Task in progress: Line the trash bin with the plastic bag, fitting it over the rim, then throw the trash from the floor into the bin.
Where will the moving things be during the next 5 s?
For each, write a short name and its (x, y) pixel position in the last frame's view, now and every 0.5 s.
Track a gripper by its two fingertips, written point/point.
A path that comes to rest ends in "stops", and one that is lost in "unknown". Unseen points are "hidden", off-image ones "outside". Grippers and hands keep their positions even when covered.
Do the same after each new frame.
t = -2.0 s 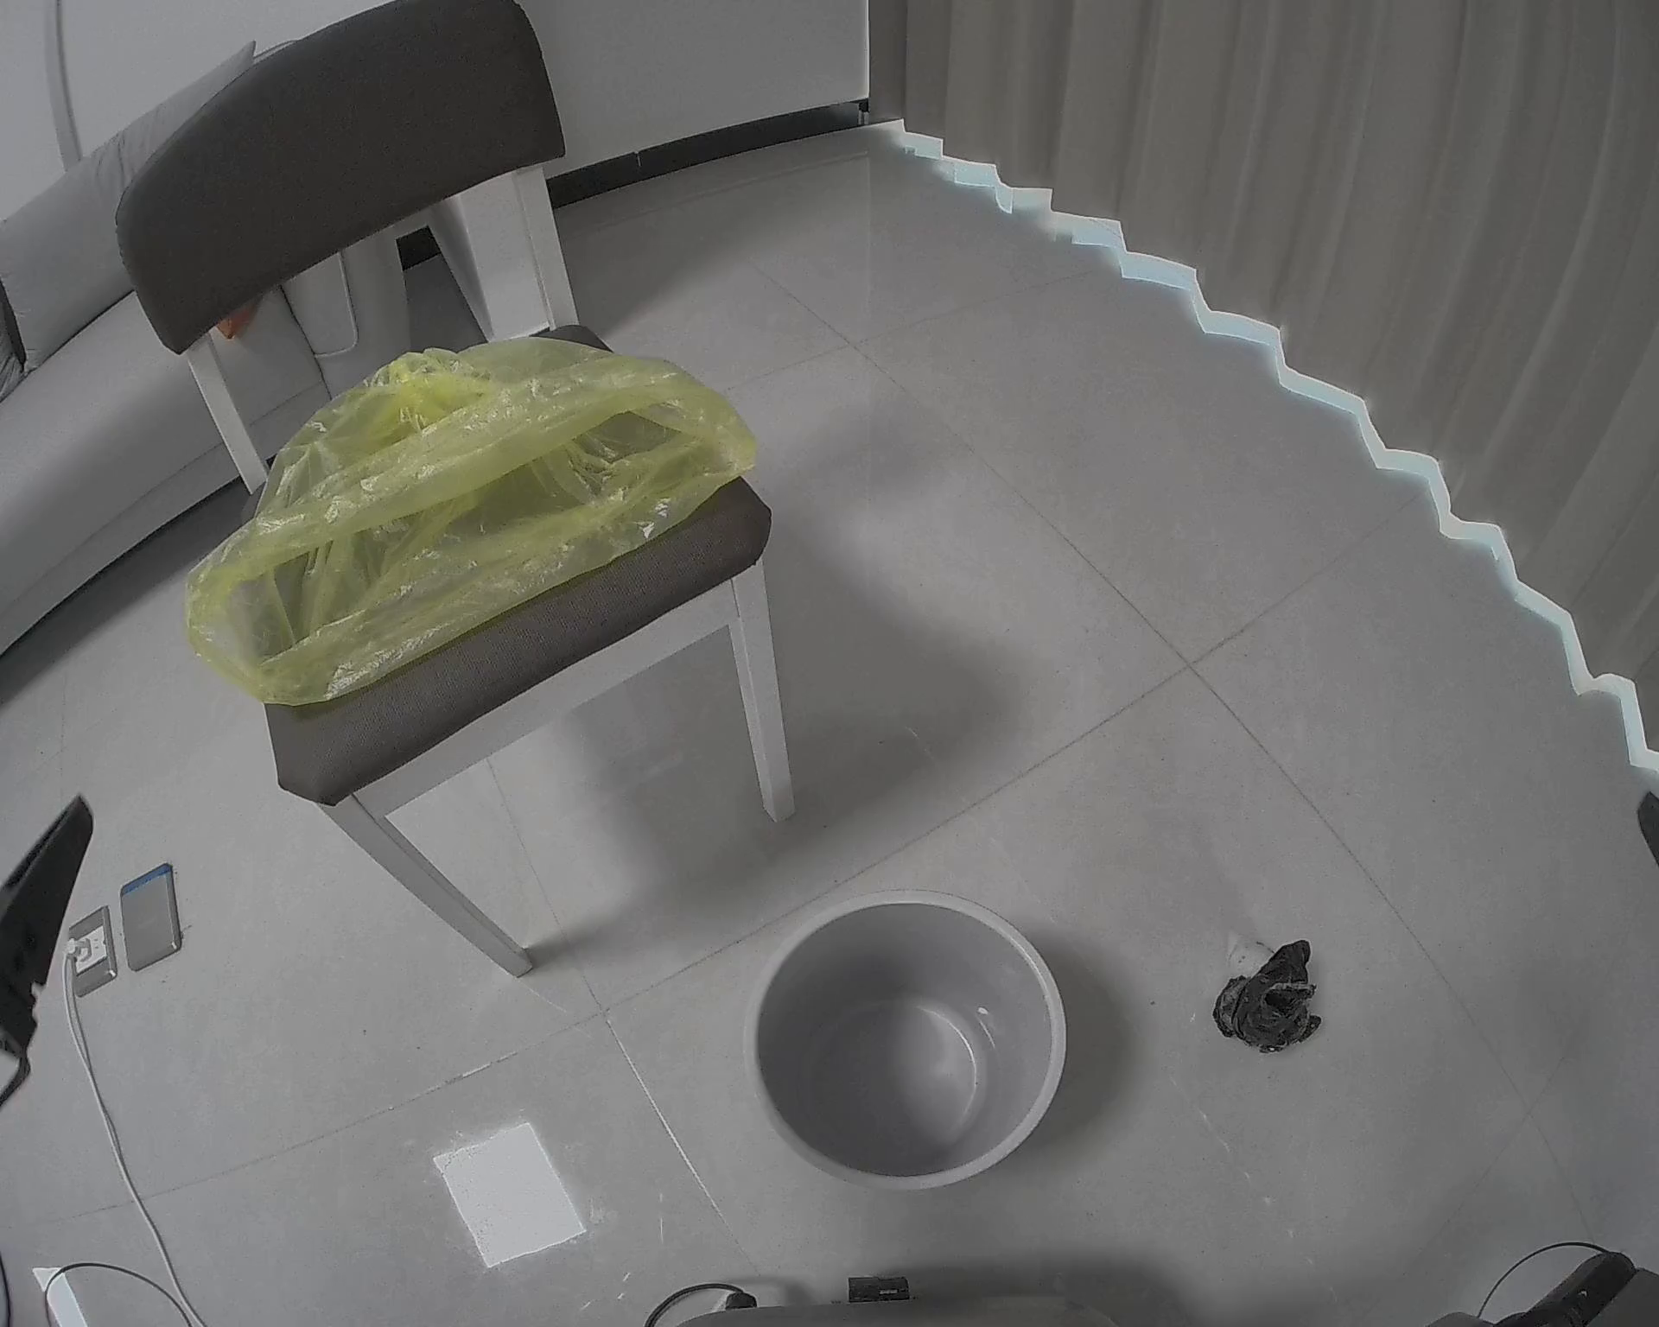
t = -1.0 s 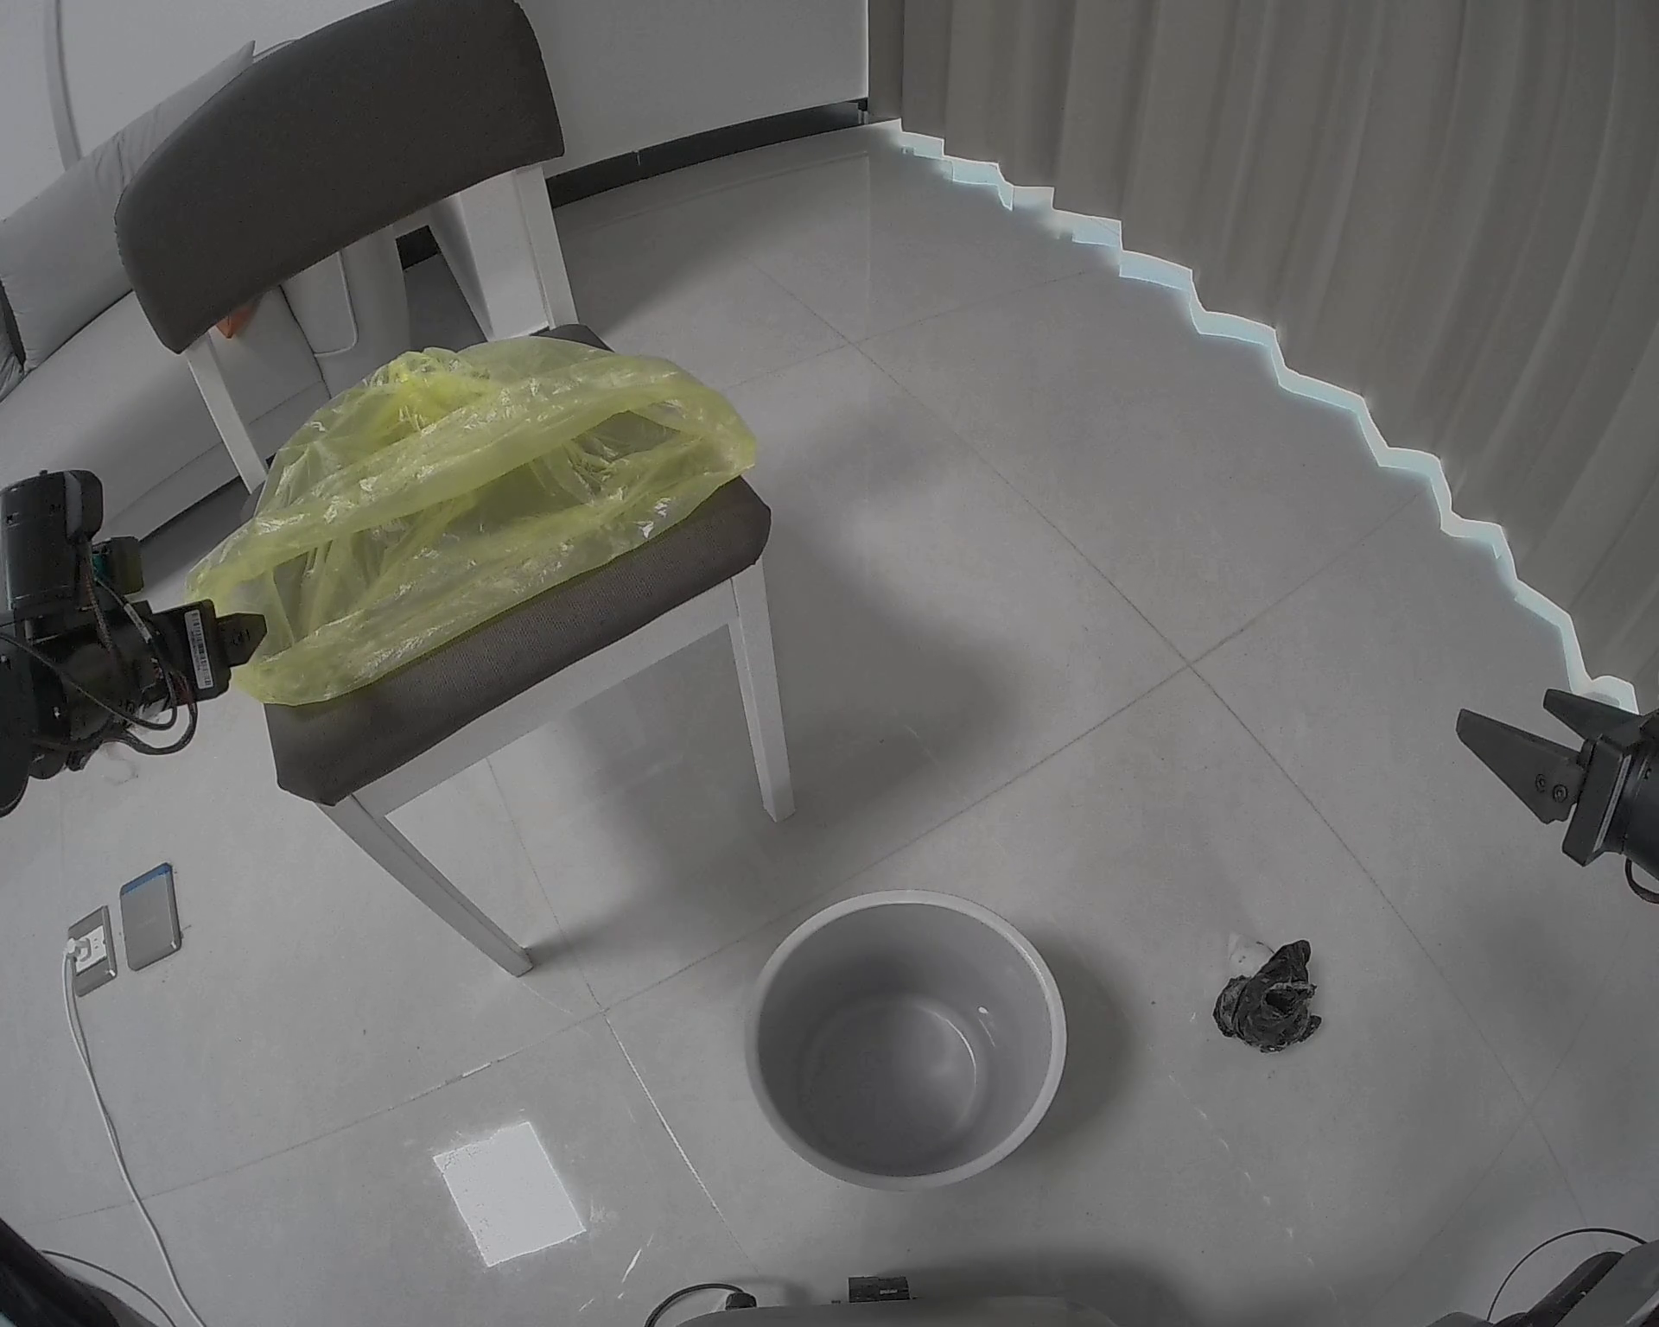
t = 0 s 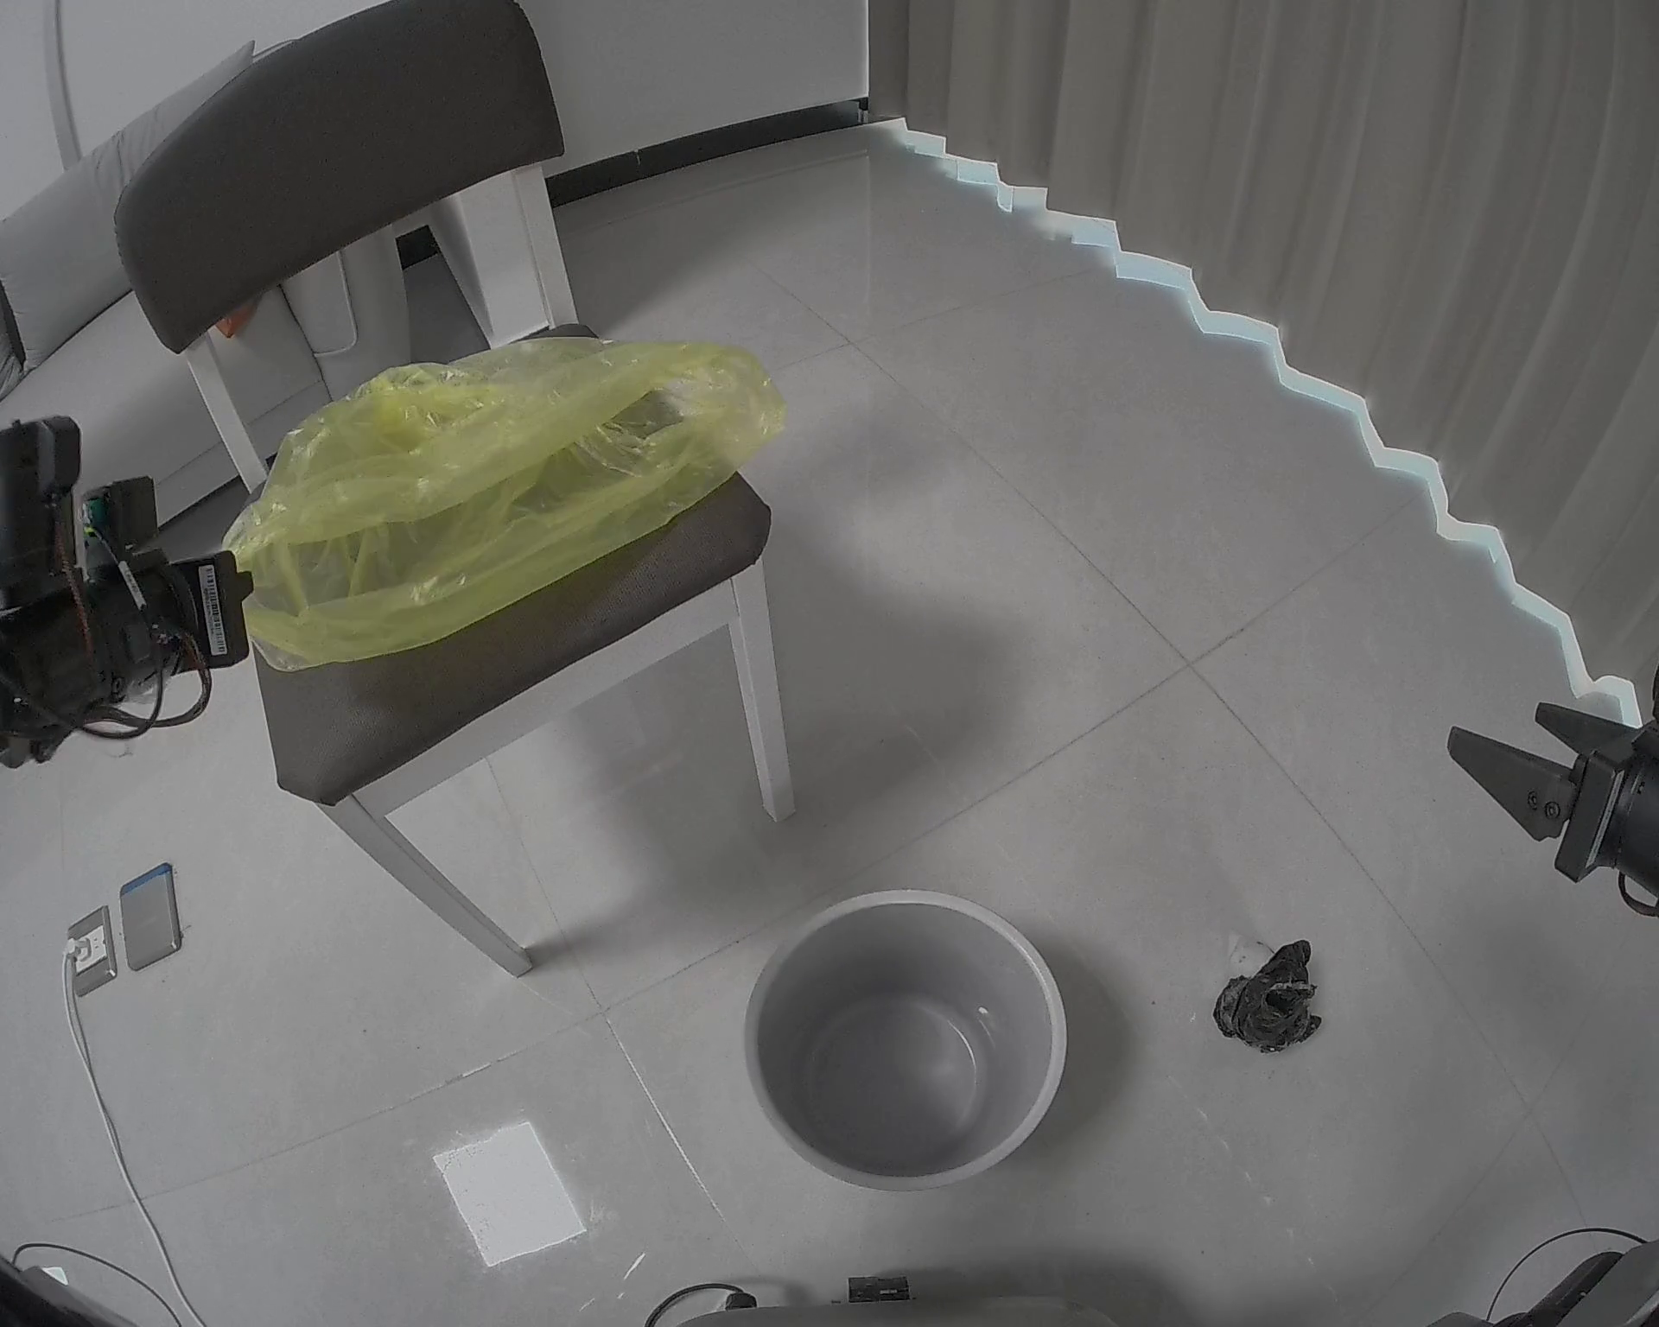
yellow plastic bag: (493, 492) (405, 637) (503, 830) (613, 906) (649, 881) (685, 857) (700, 842) (704, 831) (713, 840) (708, 807) (714, 756)
robot's left gripper: (246, 592)/(251, 591) (181, 542)/(184, 548) (157, 698)/(154, 717) (301, 740)/(300, 763) (345, 678)/(345, 699) (349, 621)/(350, 639) (329, 590)/(329, 608) (353, 560)/(353, 577) (385, 554)/(385, 571) (365, 446)/(365, 460) (354, 354)/(353, 365)
robot's right gripper: (1458, 732)/(1540, 712) (1437, 732)/(1517, 701) (1389, 647)/(1445, 613) (1240, 630)/(1318, 612) (1241, 731)/(1322, 707) (1329, 820)/(1396, 772) (1237, 842)/(1312, 789) (1184, 903)/(1264, 844) (1150, 959)/(1222, 888) (1148, 1014)/(1218, 933) (1174, 993)/(1187, 977)

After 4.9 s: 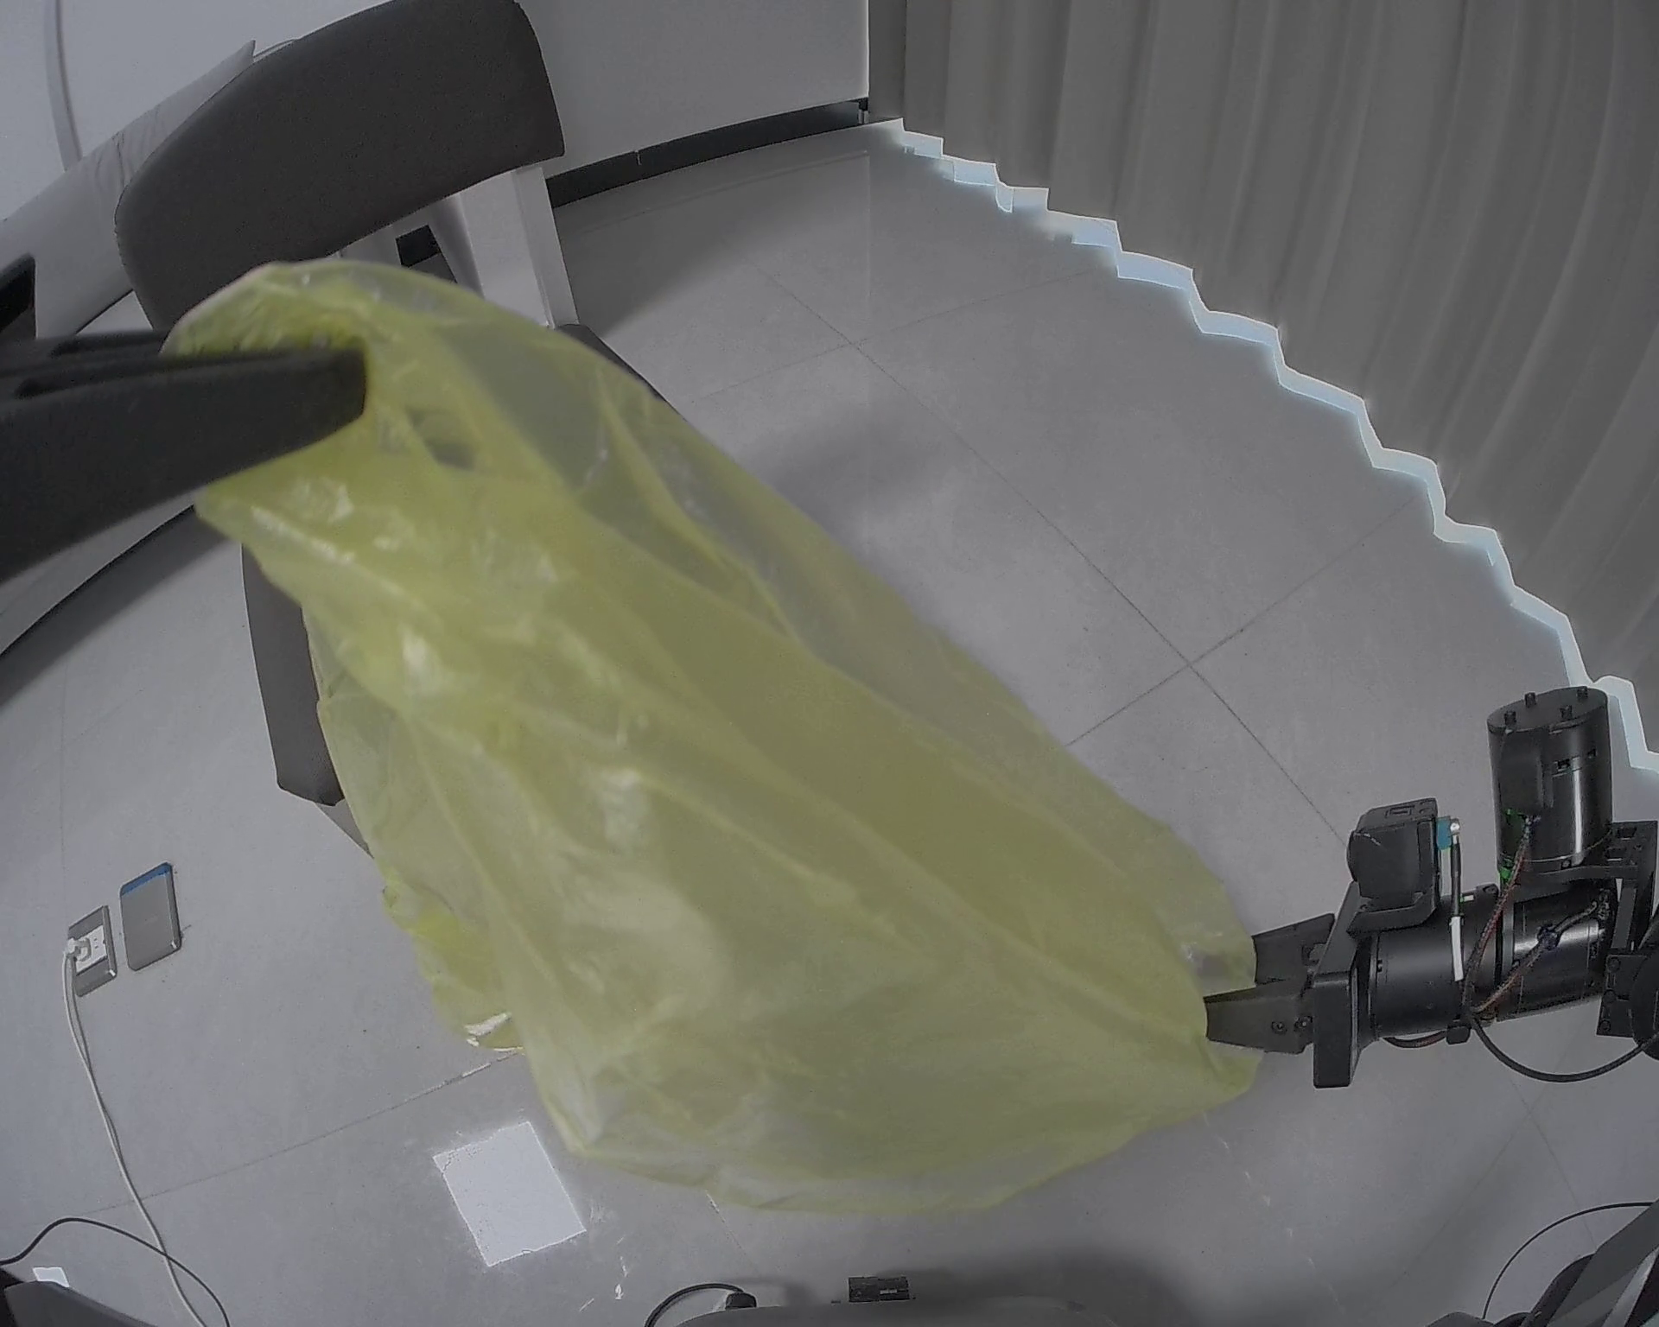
yellow plastic bag: (700, 772) (770, 689) (856, 787) (930, 877) (968, 919) (955, 979) (931, 1045) (907, 1112) (910, 1104) (912, 1114) (903, 1102)
robot's left gripper: (345, 385)/(344, 398) (452, 291)/(458, 295) (490, 700)/(498, 703) (593, 884)/(601, 886) (725, 899)/(732, 899) (694, 1020)/(700, 1021) (660, 1046)/(665, 1047) (614, 1133)/(619, 1135) (627, 1123)/(631, 1125) (631, 1138)/(636, 1140) (607, 1112)/(611, 1114)
robot's right gripper: (1160, 1010)/(1198, 963) (1202, 947)/(1206, 943) (1237, 898)/(1241, 895) (1219, 940)/(1223, 937) (1210, 965)/(1213, 963) (1159, 996)/(1162, 994) (1164, 1064)/(1167, 1061) (1198, 1113)/(1201, 1110) (1186, 1085)/(1189, 1081) (1184, 1141)/(1187, 1138) (1192, 1103)/(1195, 1100)

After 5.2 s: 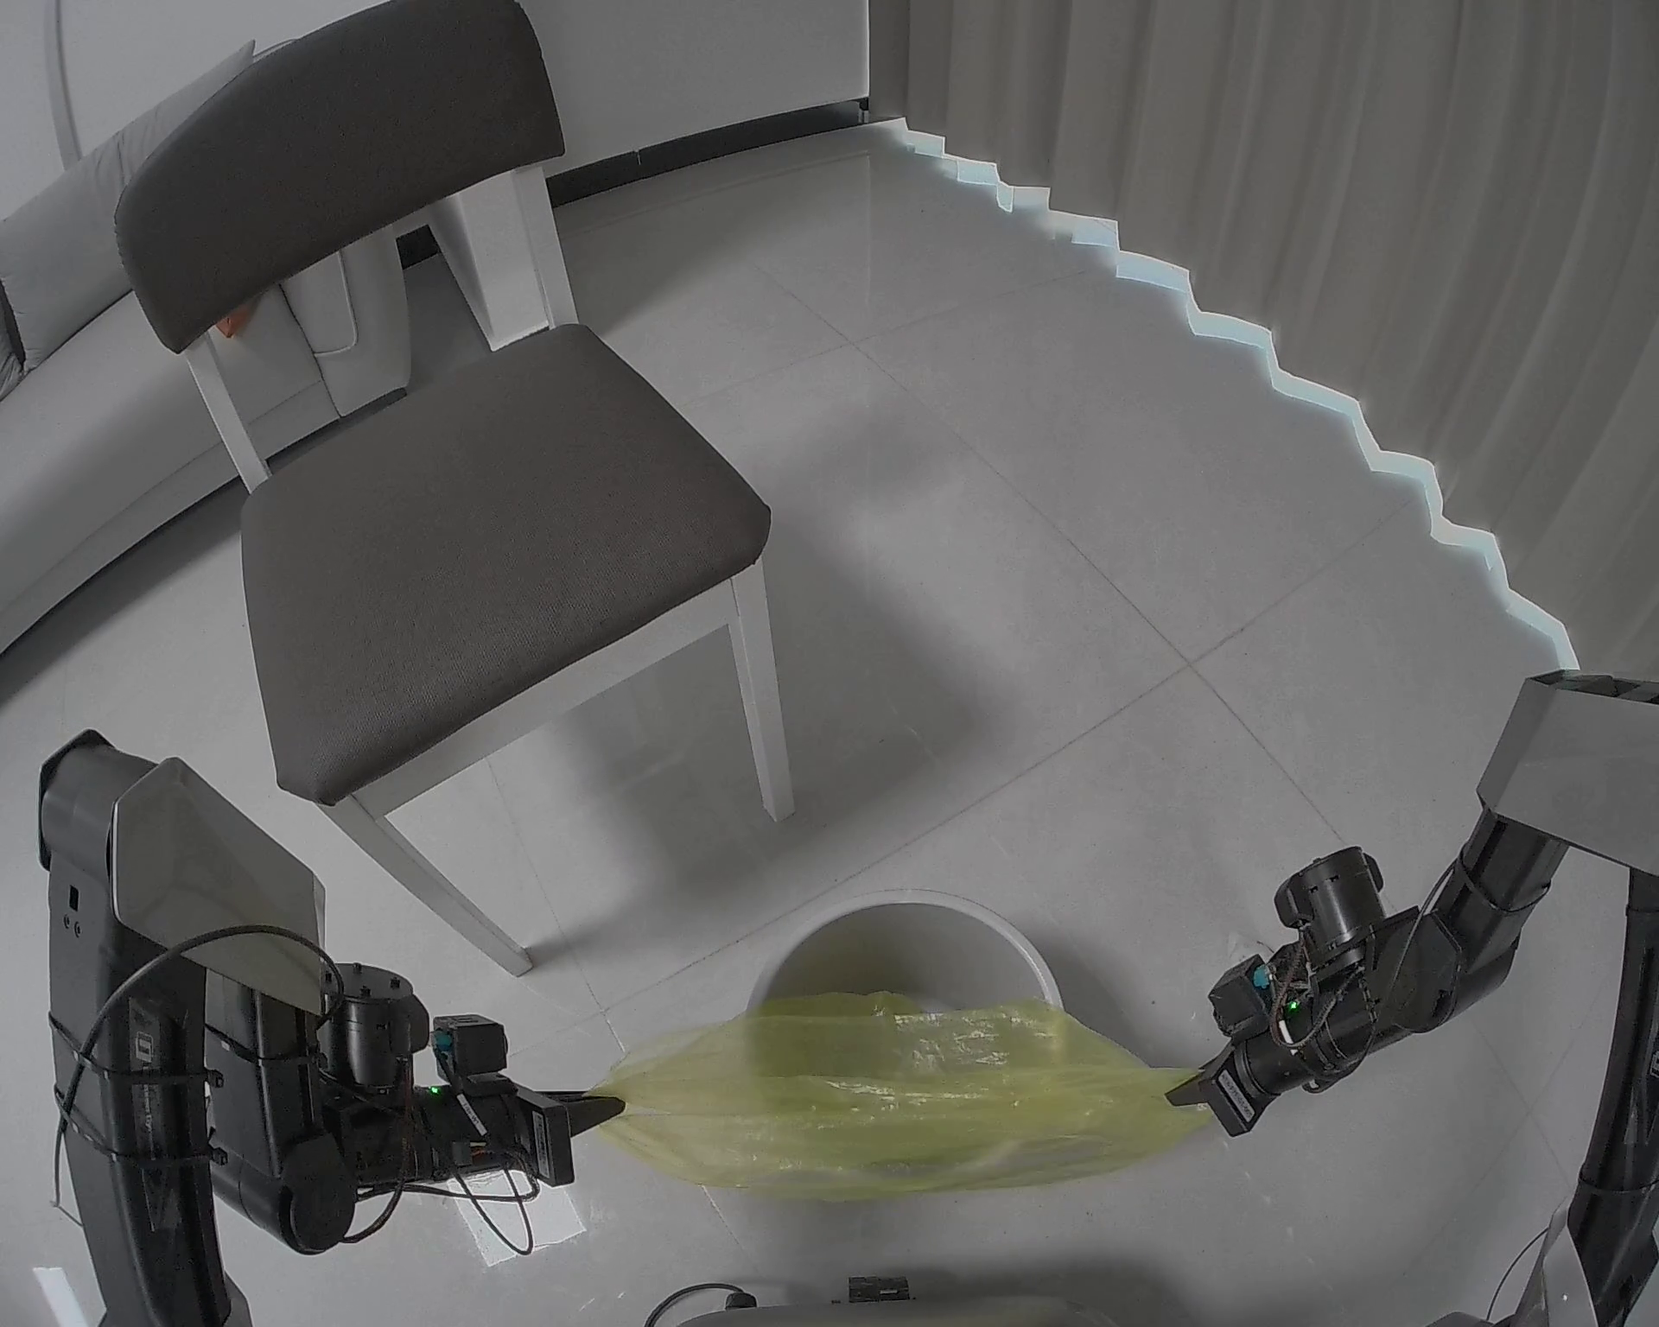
yellow plastic bag: (900, 1096) (905, 1109) (907, 1109) (909, 1109) (910, 1109) (913, 1095) (919, 1069) (923, 1039) stops
robot's left gripper: (619, 1107)/(623, 1109) (620, 1128)/(626, 1131) (576, 1114)/(664, 1159) (558, 1065)/(649, 1115) (553, 1045)/(644, 1098) (542, 1036)/(632, 1086) (537, 1029)/(628, 1079) (532, 1022)/(624, 1069) (533, 1021)/(624, 1068) (556, 1033)/(648, 1086) (672, 986)/(771, 1047)
robot's right gripper: (1173, 1096)/(1176, 1093) (1156, 1123)/(1219, 1045) (1070, 1089)/(1133, 988) (986, 1107)/(1044, 1002) (976, 1129)/(1029, 1029) (996, 1080)/(999, 1075) (981, 944)/(984, 939) (944, 859)/(947, 854) (908, 873)/(975, 801) (960, 894)/(1034, 809) (1044, 933)/(1114, 838)

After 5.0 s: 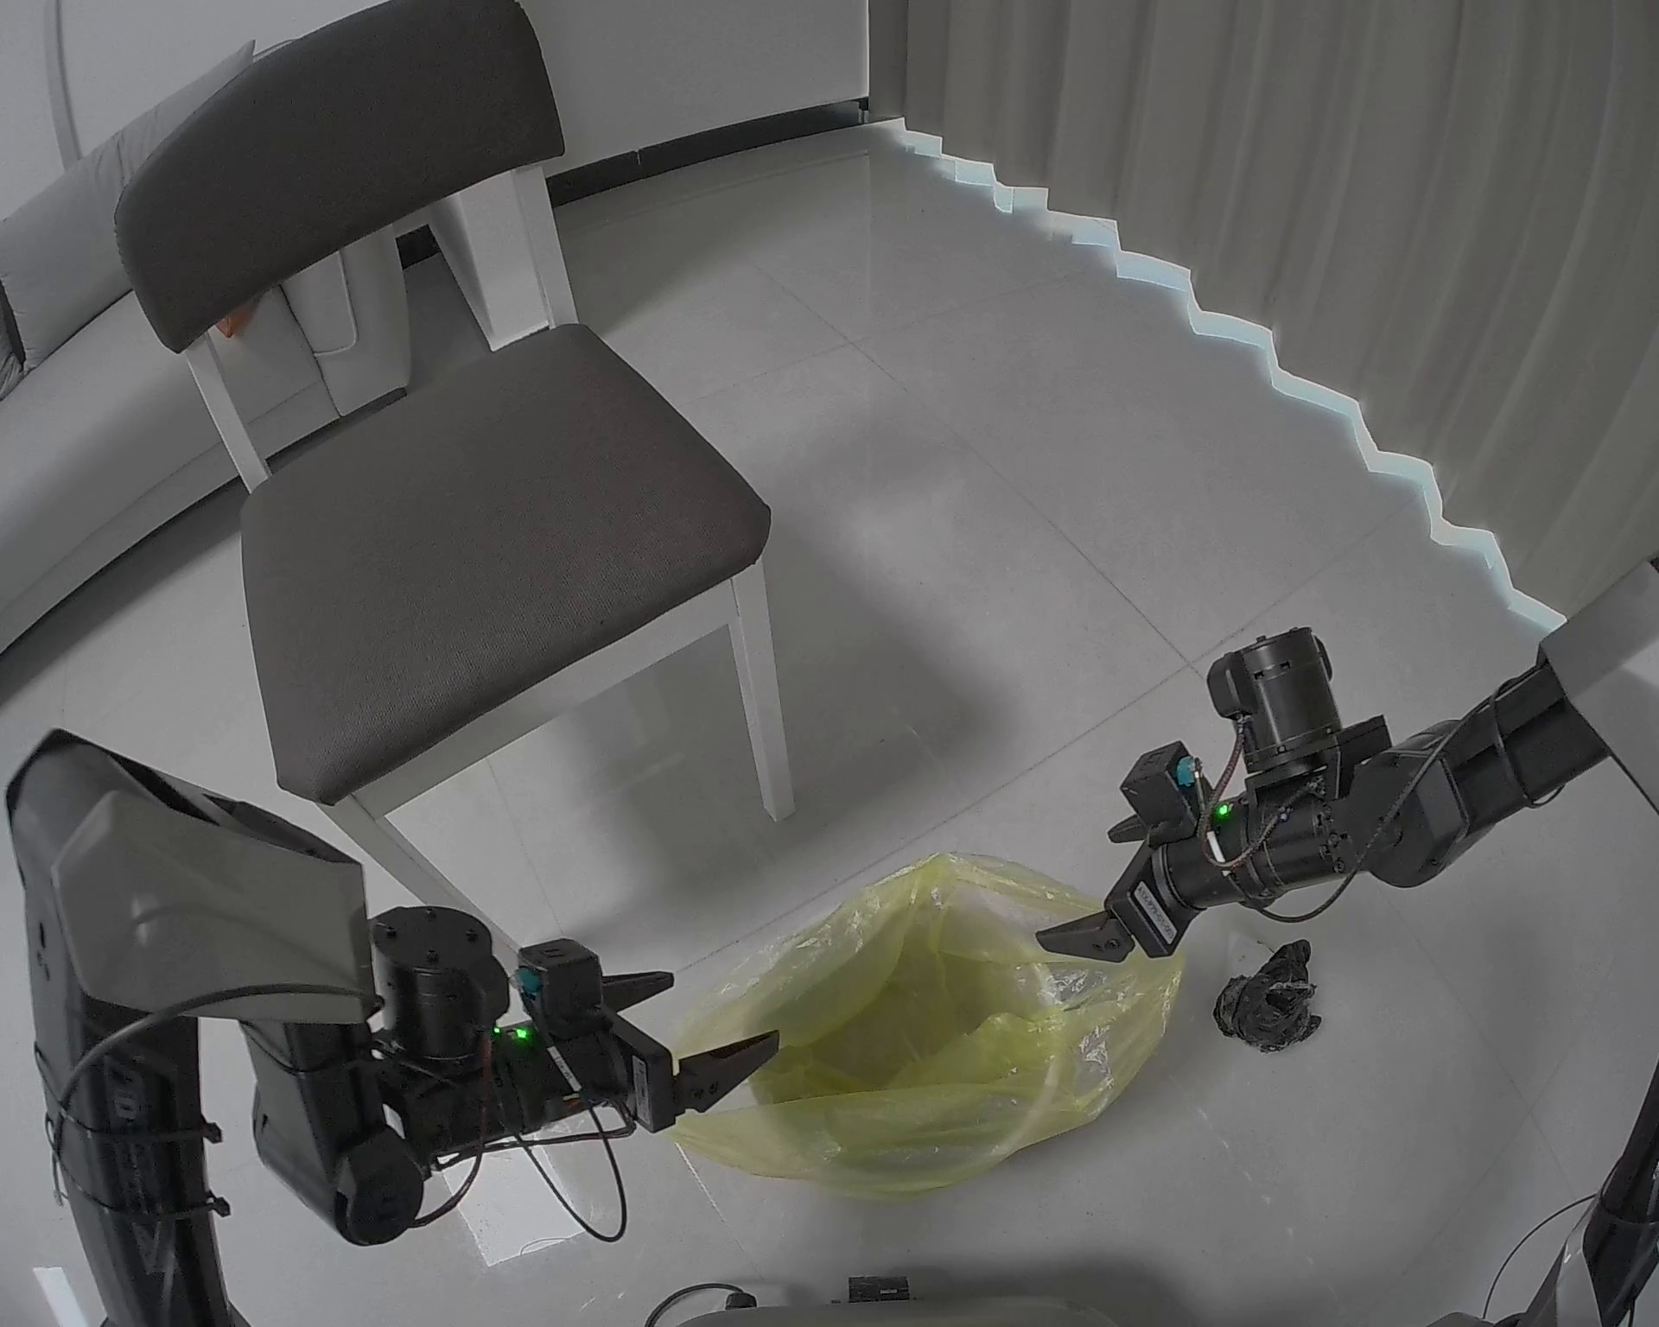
yellow plastic bag: (920, 1031) (920, 1031) (918, 1023) (916, 1014) (914, 1012) (913, 1013) (912, 1013) (914, 1016) (911, 1026) (899, 1044) (893, 1053)
robot's left gripper: (672, 986)/(771, 1047) (667, 997)/(768, 1055) (705, 971)/(709, 973) (702, 923)/(707, 924) (707, 937)/(712, 938) (633, 945)/(732, 971) (610, 1000)/(710, 1036) (653, 1004)/(752, 1041) (681, 1050)/(686, 1052) (680, 1055)/(685, 1057) (673, 1063)/(678, 1066)
robot's right gripper: (1044, 933)/(1114, 838) (1071, 925)/(1144, 824) (1087, 938)/(1159, 838) (1081, 952)/(1151, 856) (1081, 976)/(1149, 891) (1080, 984)/(1148, 901) (1109, 980)/(1178, 900) (1134, 972)/(1168, 932) (1142, 995)/(1145, 991) (1117, 1002)/(1120, 999) (1108, 1013)/(1111, 1009)

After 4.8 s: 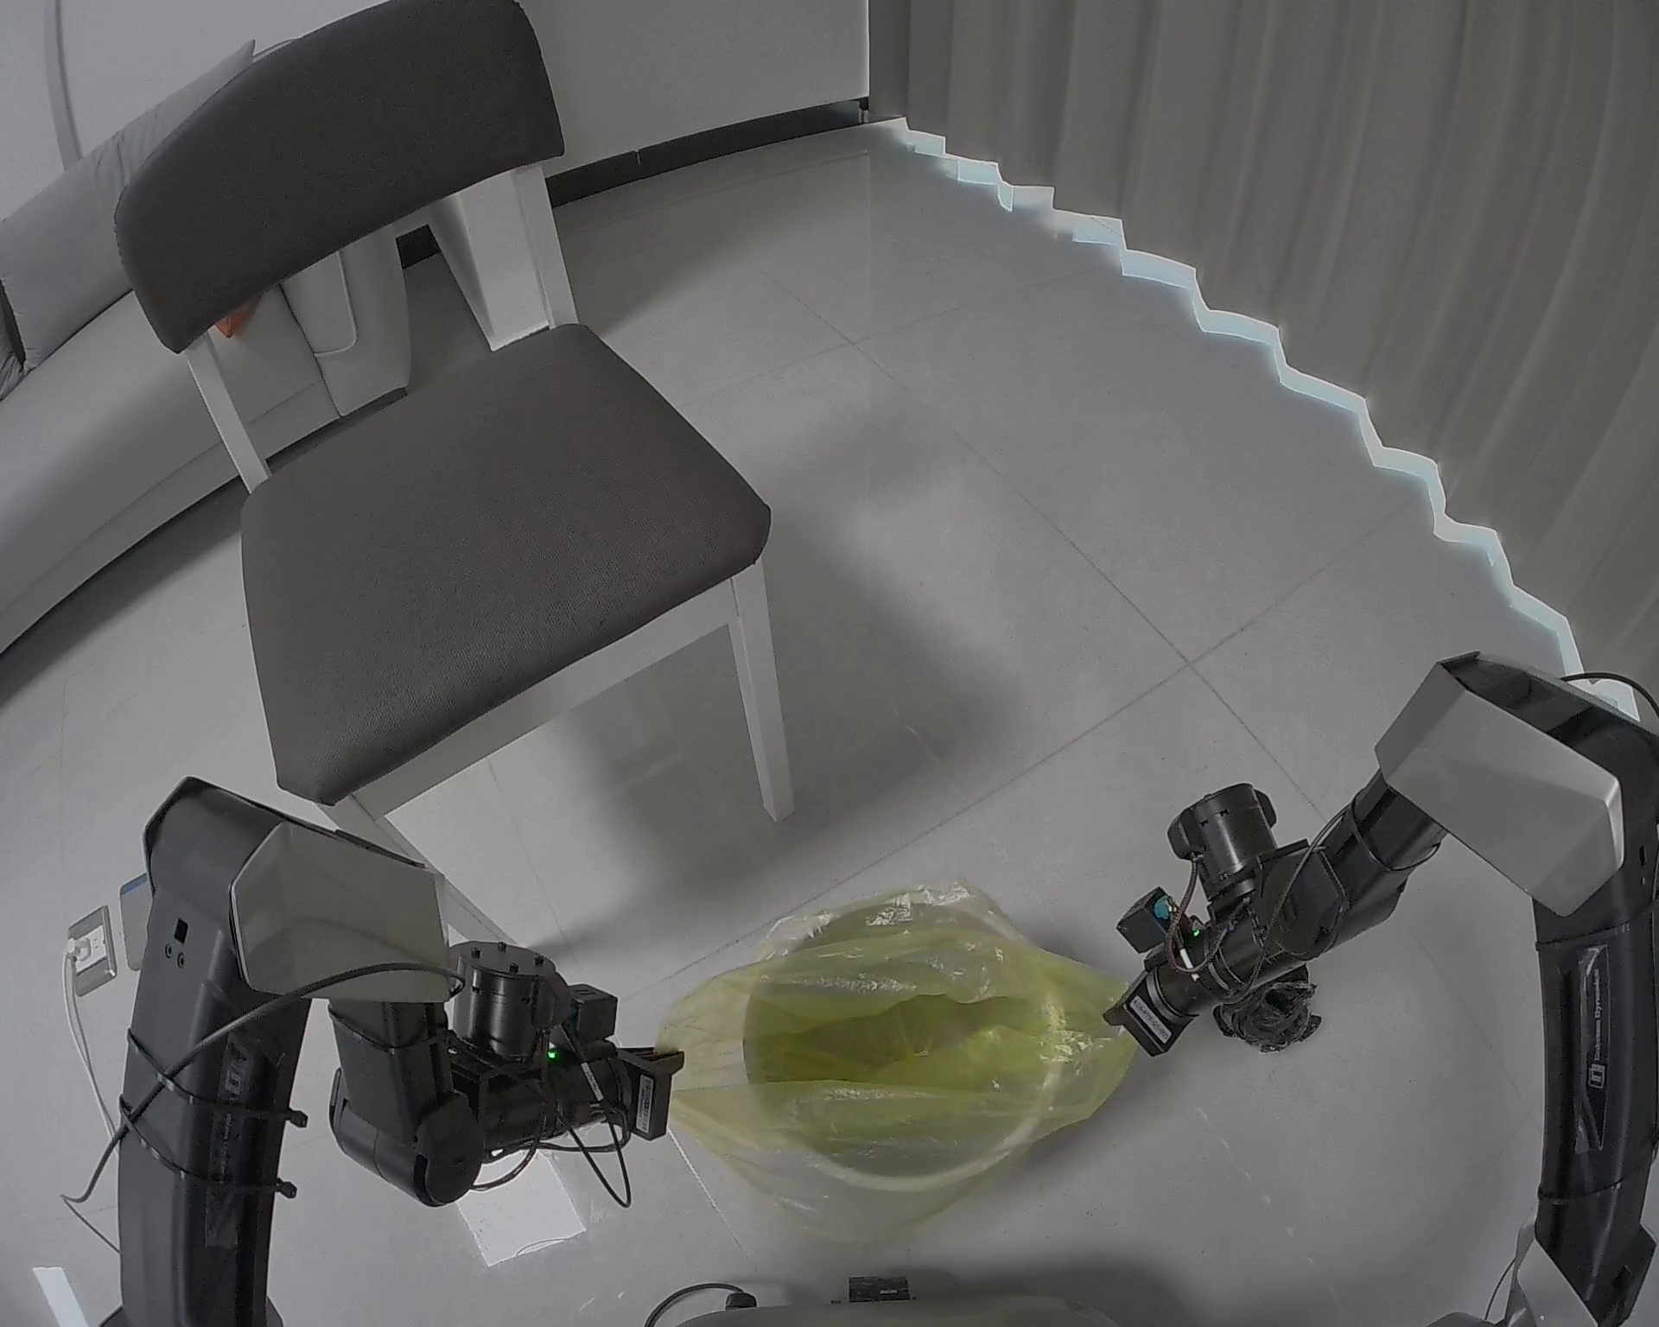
yellow plastic bag: (894, 1052) (892, 1055) (892, 1073) (893, 1072) (895, 1071) (897, 1070) (902, 1063) (907, 1055) (910, 1021) (912, 1031) (904, 1038)
robot's left gripper: (677, 1061)/(682, 1063) (679, 1067)/(684, 1070) (673, 1079)/(678, 1083) (675, 1077)/(680, 1080) (673, 1080)/(678, 1083) (620, 1058)/(715, 1115) (608, 1073)/(703, 1129) (603, 1070)/(699, 1126) (603, 1057)/(700, 1108) stops
robot's right gripper: (1109, 1015)/(1112, 1012) (1099, 1016)/(1102, 1013) (1100, 1048)/(1103, 1044) (1099, 1041)/(1108, 1028) (1104, 1046)/(1168, 958) (1012, 994)/(1078, 887) (941, 1008)/(1003, 903) (972, 938)/(975, 934) (960, 858)/(964, 854) (970, 882)/(974, 877) (960, 873)/(1038, 796)

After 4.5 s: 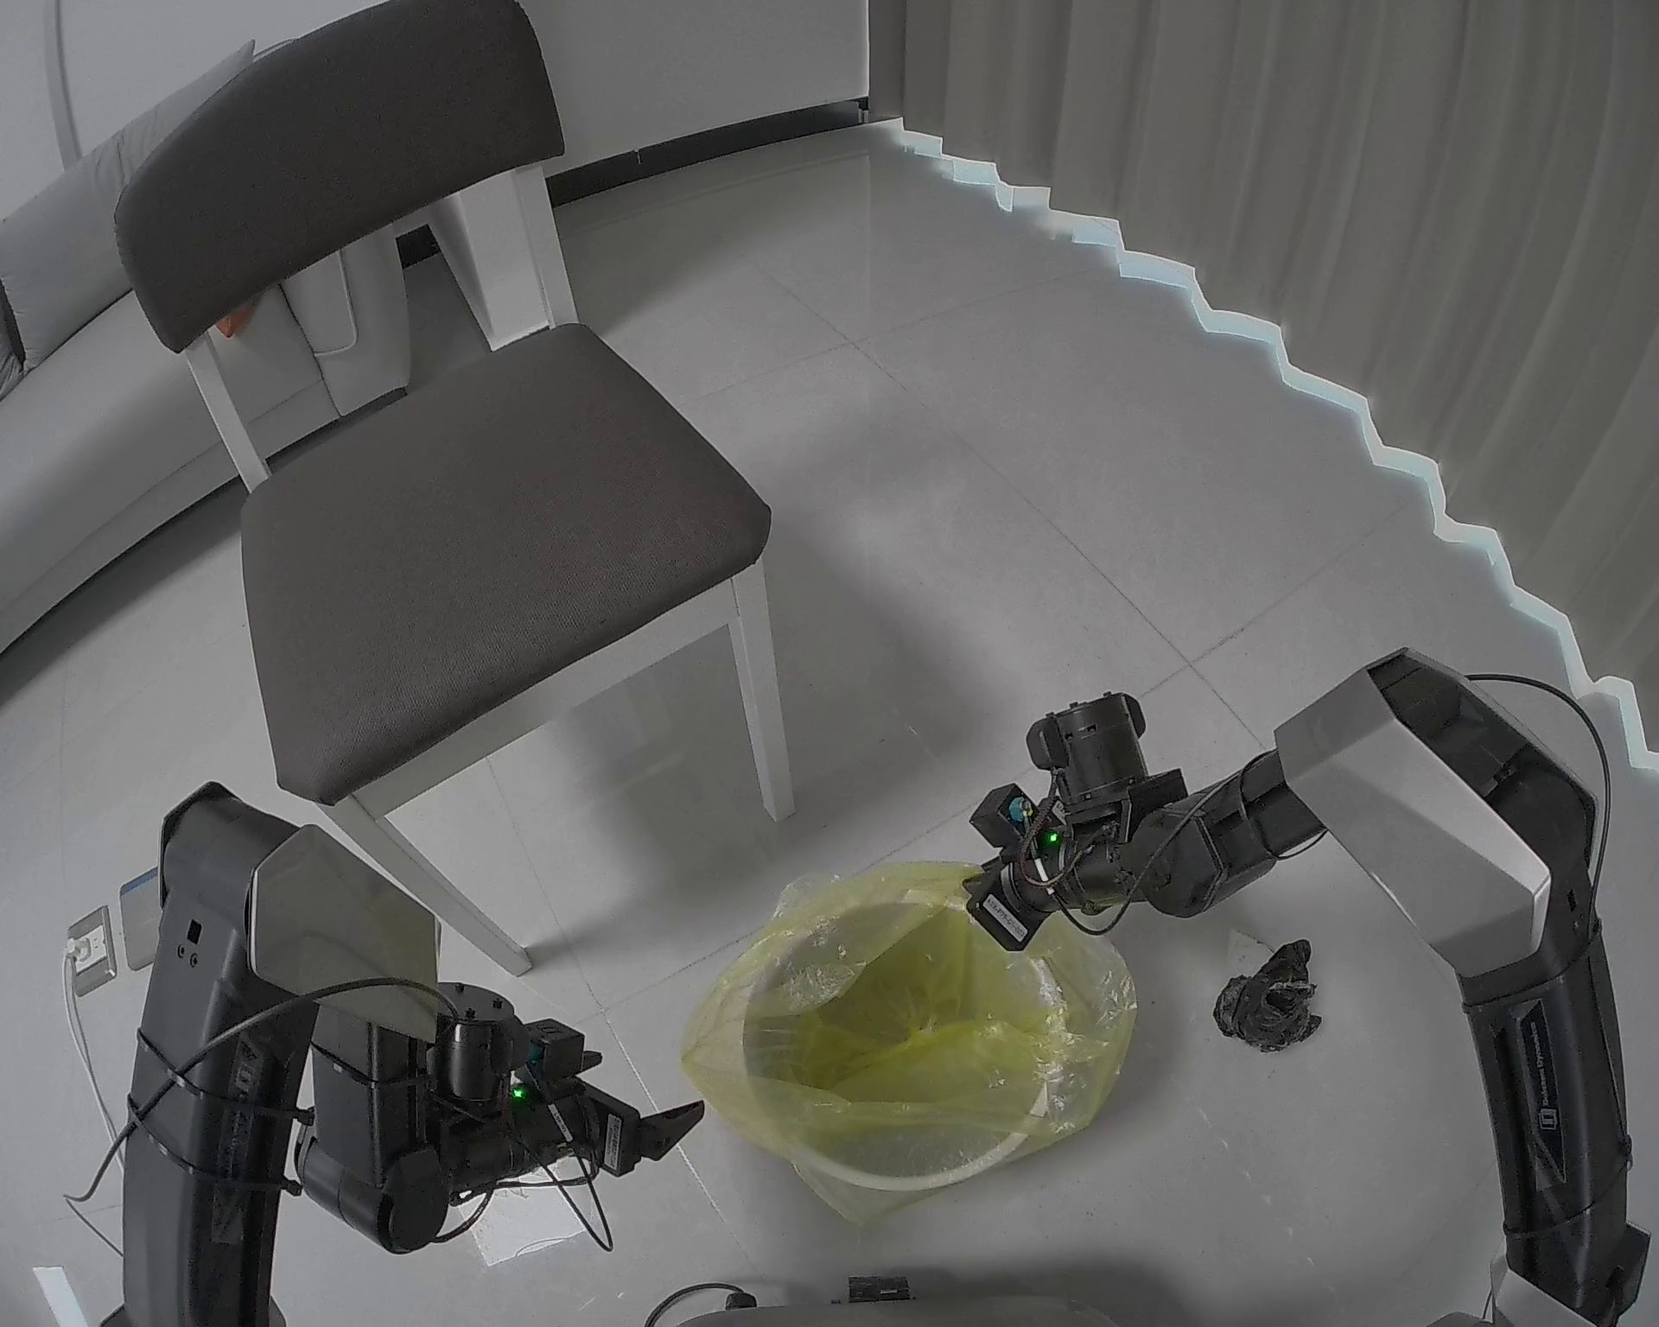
yellow plastic bag: (912, 1031) (904, 1038) (895, 1044) (887, 1050) (887, 1050) (886, 1042) (885, 1021) (884, 1001) stops
gray round trash bin: (907, 1039) (900, 1044) (893, 1050) (887, 1055) (887, 1055) (886, 1046) (885, 1024) (884, 1001) stops
crumpled black trash: (1268, 998) (1268, 998) (1268, 998) (1268, 998) (1268, 998) (1267, 992) (1264, 978) (1261, 965) (1229, 923) (1178, 863) (1127, 803)
robot's left gripper: (603, 1064)/(700, 1114) (604, 1061)/(701, 1107) (627, 992)/(724, 1026) (635, 963)/(733, 991) (624, 962)/(722, 990) (621, 956)/(717, 992) (605, 926)/(700, 960) (600, 919)/(696, 952) (609, 925)/(706, 959) (608, 928)/(704, 962) (592, 919)/(691, 953)
robot's right gripper: (970, 882)/(974, 877) (960, 873)/(1038, 796) (1063, 936)/(1136, 857) (1028, 971)/(1096, 894) (1063, 951)/(1133, 876) (1227, 934)/(1295, 864) (1256, 954)/(1322, 892) (1244, 952)/(1307, 894) (1274, 935)/(1282, 927) (1304, 894)/(1308, 891) (1225, 750)/(1229, 745)

